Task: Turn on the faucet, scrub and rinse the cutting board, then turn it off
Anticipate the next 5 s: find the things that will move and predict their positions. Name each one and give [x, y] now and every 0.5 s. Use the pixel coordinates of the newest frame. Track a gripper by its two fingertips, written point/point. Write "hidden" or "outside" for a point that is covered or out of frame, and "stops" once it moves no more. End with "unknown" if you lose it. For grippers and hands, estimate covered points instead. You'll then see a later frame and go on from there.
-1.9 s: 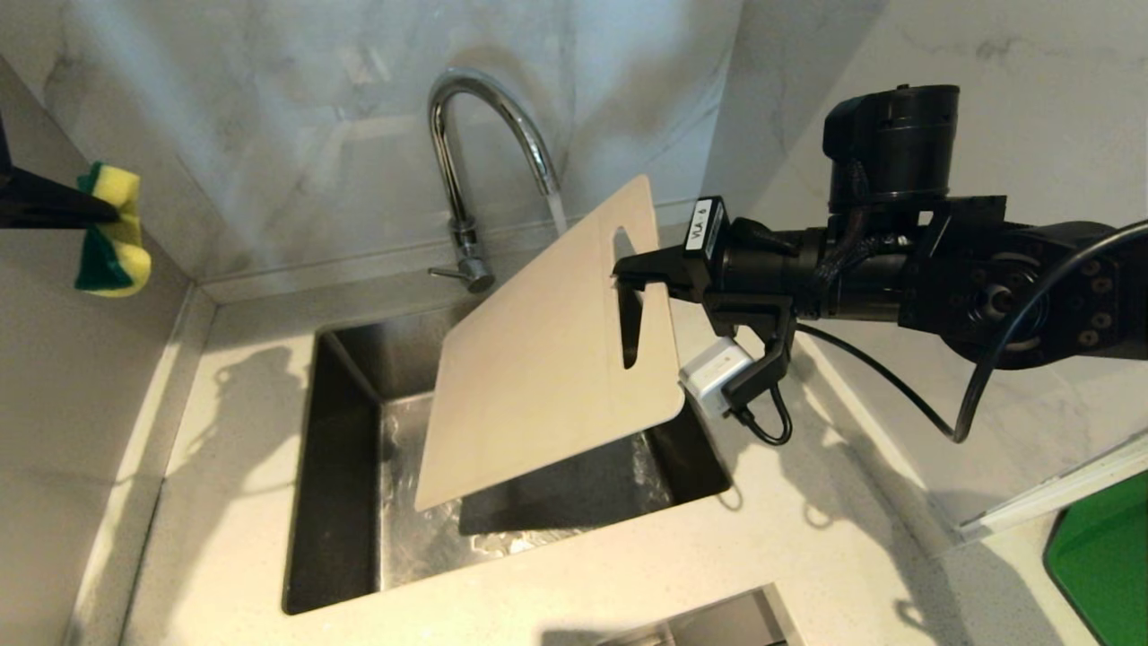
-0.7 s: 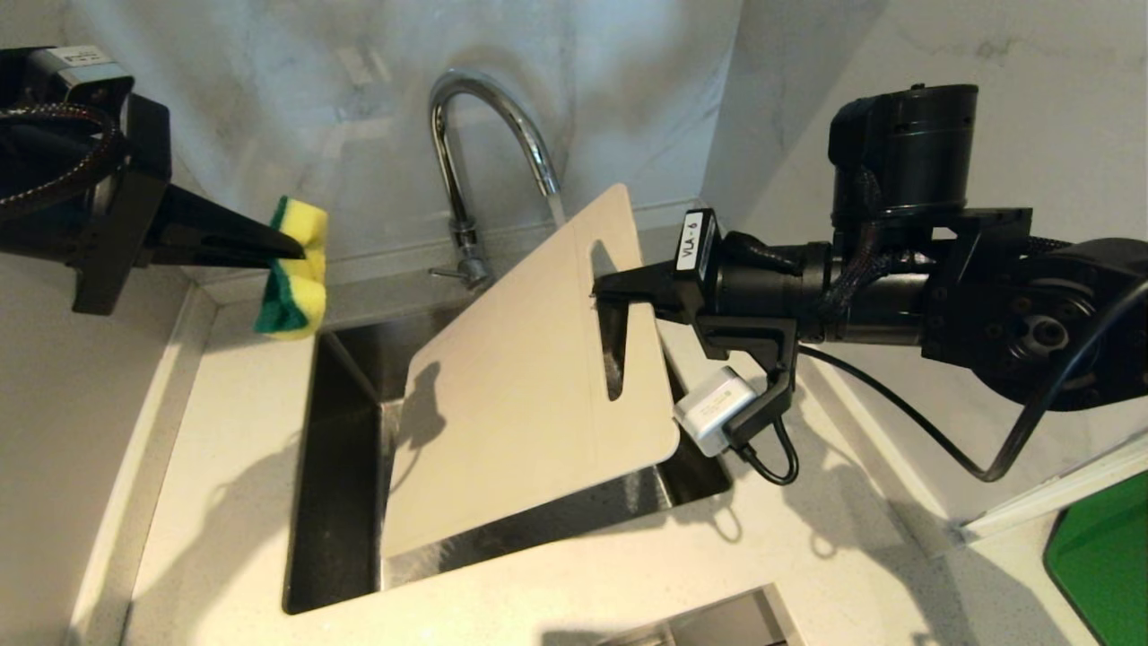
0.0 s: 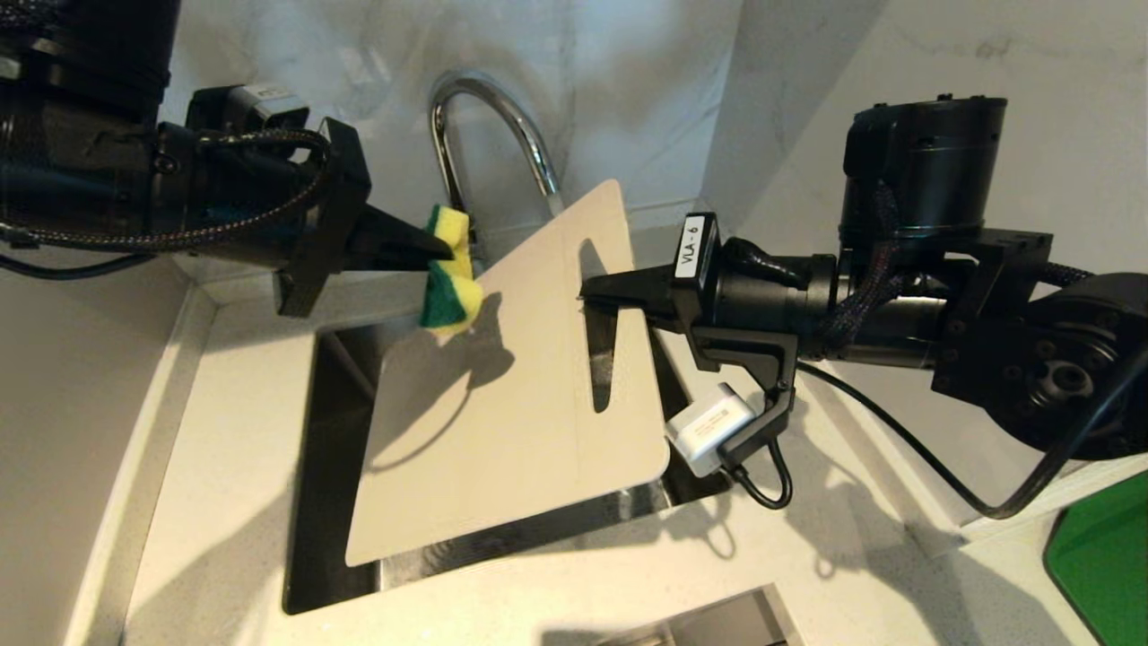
beige cutting board: [517, 391] [520, 390] [526, 397] [532, 404] [536, 406] [532, 407] [527, 404] [527, 402] [527, 399] [539, 408] [552, 409]
yellow and green sponge: [452, 273] [479, 309] [502, 343] [491, 369] [459, 403] [416, 436] [371, 456] [398, 400] [487, 300] [539, 297] [506, 356]
robot's left gripper: [442, 263]/[443, 261] [473, 299]/[474, 298] [491, 336]/[492, 334] [481, 361]/[482, 360] [445, 401]/[446, 400] [400, 432]/[401, 432] [362, 449]/[363, 448] [380, 400]/[381, 399] [475, 287]/[476, 285] [531, 291]/[532, 289] [492, 354]/[493, 353]

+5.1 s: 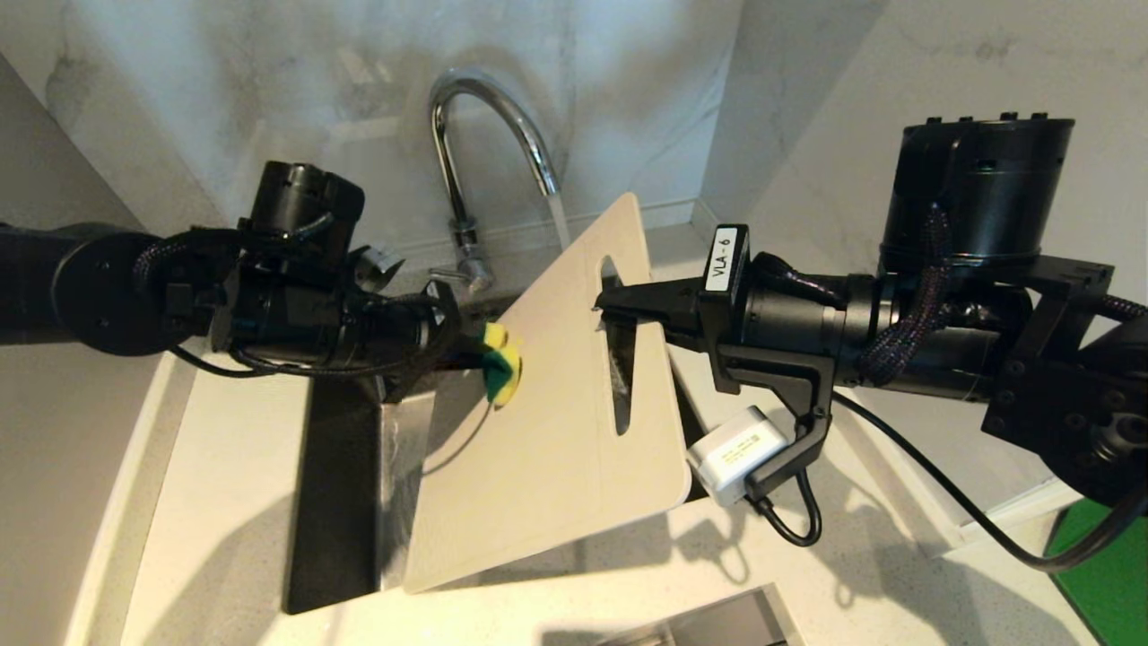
yellow and green sponge: [500, 364] [461, 387] [422, 409] [409, 411] [497, 328] [528, 425] [515, 475] [481, 509] [426, 535] [383, 559] [367, 531]
robot's left gripper: [486, 362]/[487, 361] [426, 411]/[426, 410] [384, 442]/[385, 442] [385, 394]/[385, 393] [491, 320]/[492, 318] [524, 418]/[526, 417] [508, 461]/[510, 460] [474, 497]/[475, 496] [414, 529]/[415, 528] [380, 555]/[381, 554] [356, 528]/[357, 527]

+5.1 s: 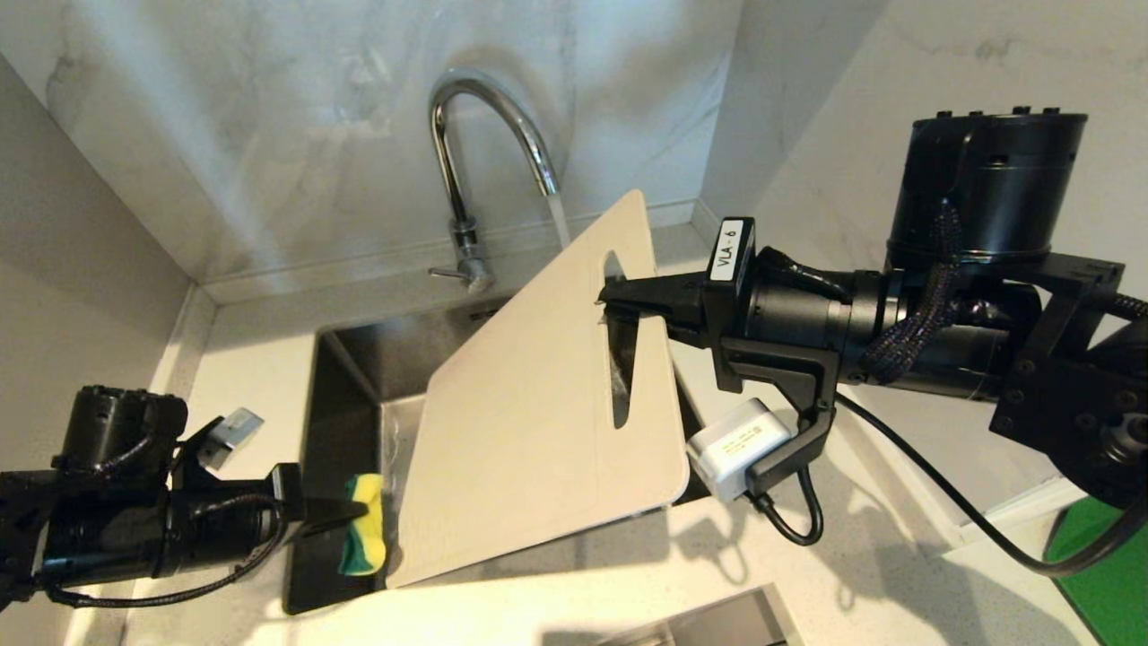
beige cutting board: [551, 406] [549, 405] [531, 429] [548, 436] [558, 439] [556, 435] [556, 432] [553, 419] [563, 406] [577, 394] [569, 373]
yellow and green sponge: [366, 526] [396, 373] [520, 287] [512, 343] [485, 402] [436, 459] [398, 470] [412, 463] [414, 406] [416, 342] [363, 292]
robot's left gripper: [357, 517]/[358, 516] [387, 362]/[388, 361] [510, 280]/[510, 279] [520, 343]/[521, 342] [478, 404]/[479, 403] [427, 456]/[428, 455] [388, 465]/[389, 464] [401, 459]/[401, 458] [457, 420]/[458, 419] [414, 338]/[414, 336] [350, 283]/[350, 282]
robot's right gripper: [611, 306]/[607, 298] [611, 305]/[608, 297] [596, 318]/[592, 310] [597, 327]/[593, 318] [599, 325]/[595, 316] [599, 322]/[595, 313] [600, 318]/[596, 308] [599, 303]/[596, 293] [601, 300]/[598, 290] [629, 292]/[625, 282] [623, 280]/[619, 272]

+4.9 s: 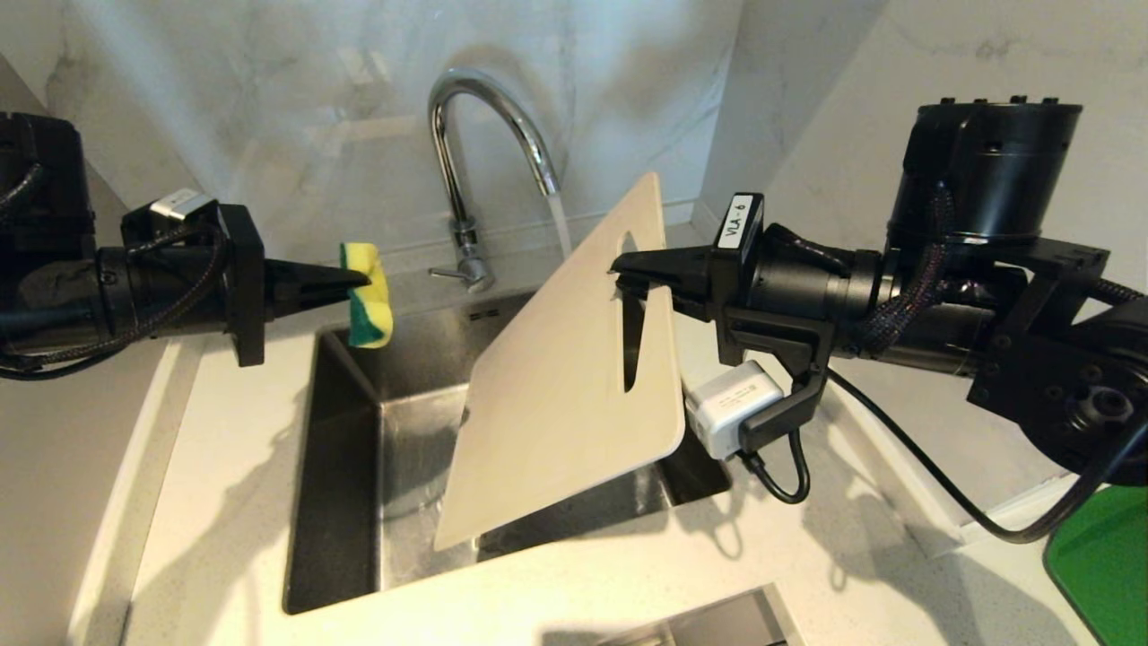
beige cutting board: [567, 379] [574, 358] [585, 345] [583, 343] [590, 344] [593, 344] [598, 365] [575, 369] [538, 393] [520, 388] [515, 384]
yellow and green sponge: [368, 296] [351, 279] [348, 275] [348, 270] [352, 271] [353, 271] [357, 271] [372, 271] [405, 276] [456, 287] [489, 314]
robot's left gripper: [360, 290]/[360, 289] [343, 273]/[343, 272] [342, 271]/[342, 269] [342, 264]/[342, 263] [346, 267]/[346, 265] [346, 266]/[346, 264] [351, 269]/[351, 267] [364, 266]/[364, 264] [397, 270]/[397, 268] [441, 269]/[441, 267] [487, 310]/[487, 309]
robot's right gripper: [624, 279]/[621, 270] [624, 271]/[621, 263] [635, 262]/[633, 254] [633, 264]/[630, 257] [639, 264]/[637, 257] [641, 264]/[639, 256] [648, 284]/[645, 277] [625, 277]/[622, 268] [586, 287]/[583, 278] [569, 271]/[565, 262] [570, 277]/[566, 267]

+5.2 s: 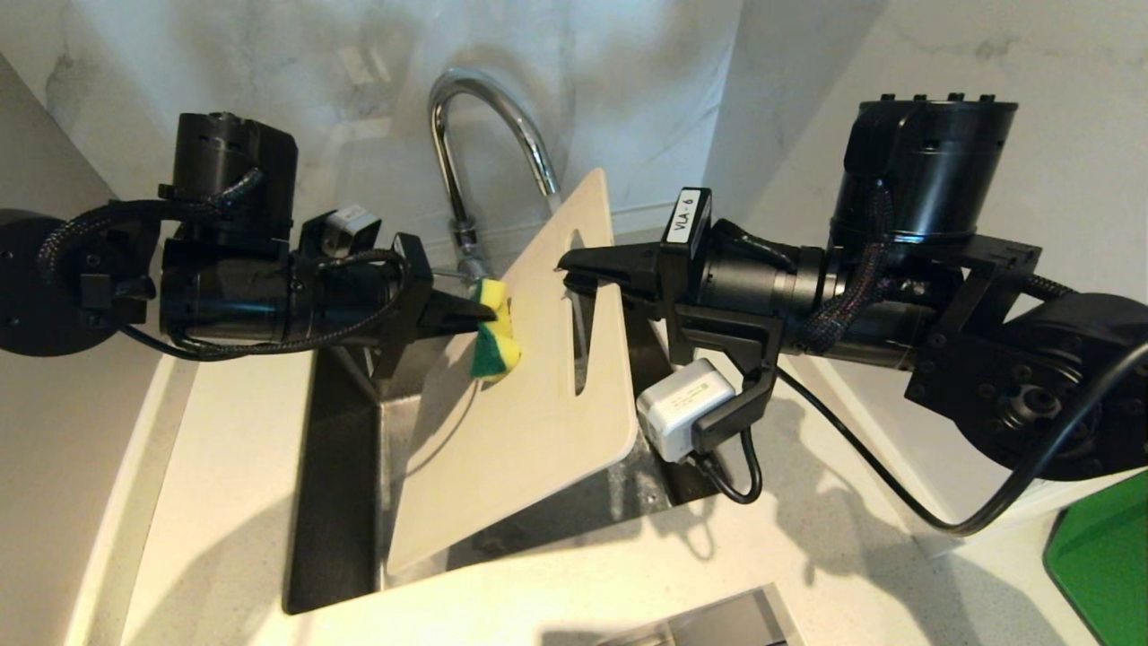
beige cutting board: [517, 384] [530, 382] [530, 380] [529, 377] [530, 375] [531, 376] [537, 379] [545, 385] [547, 383] stops
yellow and green sponge: [495, 330] [488, 360] [457, 405] [424, 451] [408, 475] [412, 382] [455, 317] [512, 286] [502, 314] [475, 357] [455, 402]
robot's left gripper: [486, 323]/[487, 321] [479, 358]/[480, 356] [449, 406]/[450, 405] [413, 447]/[414, 446] [397, 478]/[398, 477] [394, 396]/[395, 395] [477, 223]/[478, 221] [525, 274]/[526, 273] [508, 320]/[509, 319] [473, 351]/[474, 349] [443, 395]/[443, 394]
robot's right gripper: [571, 277]/[567, 267] [573, 273]/[569, 263] [574, 269]/[570, 259] [574, 265]/[571, 254] [578, 265]/[575, 254] [581, 262]/[578, 251] [574, 265]/[571, 253] [572, 265]/[569, 251] [576, 265]/[573, 252] [576, 258]/[573, 245] [577, 254]/[574, 240]

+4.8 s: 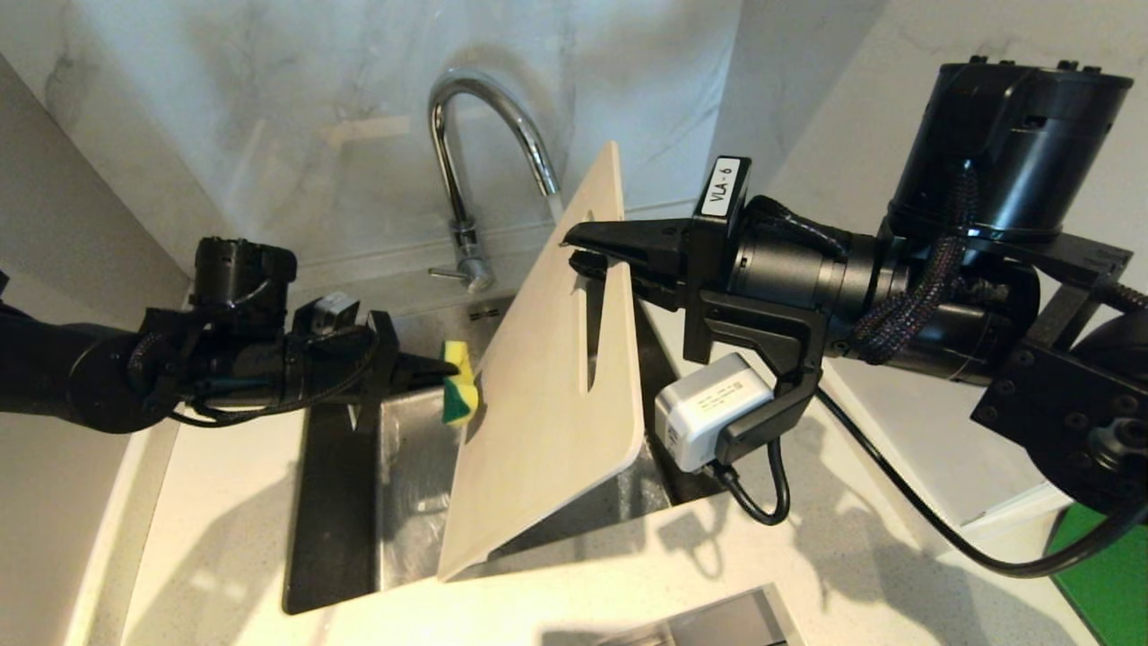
beige cutting board: [547, 377] [548, 375] [553, 377] [558, 377] [558, 379] [559, 380] [561, 380] [564, 379] [571, 375] [578, 371] [582, 365]
yellow and green sponge: [459, 382] [449, 423] [451, 429] [474, 402] [497, 341] [495, 269] [497, 324] [503, 394] [507, 438] [510, 477] [500, 522]
robot's left gripper: [451, 377]/[451, 376] [441, 417]/[442, 416] [440, 433]/[440, 432] [473, 398]/[473, 397] [506, 332]/[506, 330] [498, 258]/[498, 256] [498, 308]/[498, 306] [496, 394]/[497, 392] [518, 426]/[519, 425] [508, 469]/[508, 467] [492, 515]/[493, 514]
robot's right gripper: [577, 256]/[574, 243] [579, 252]/[576, 238] [584, 253]/[581, 238] [585, 254]/[582, 240] [586, 255]/[583, 241] [590, 259]/[587, 245] [594, 258]/[591, 243] [596, 257]/[593, 243] [601, 254]/[599, 240] stops

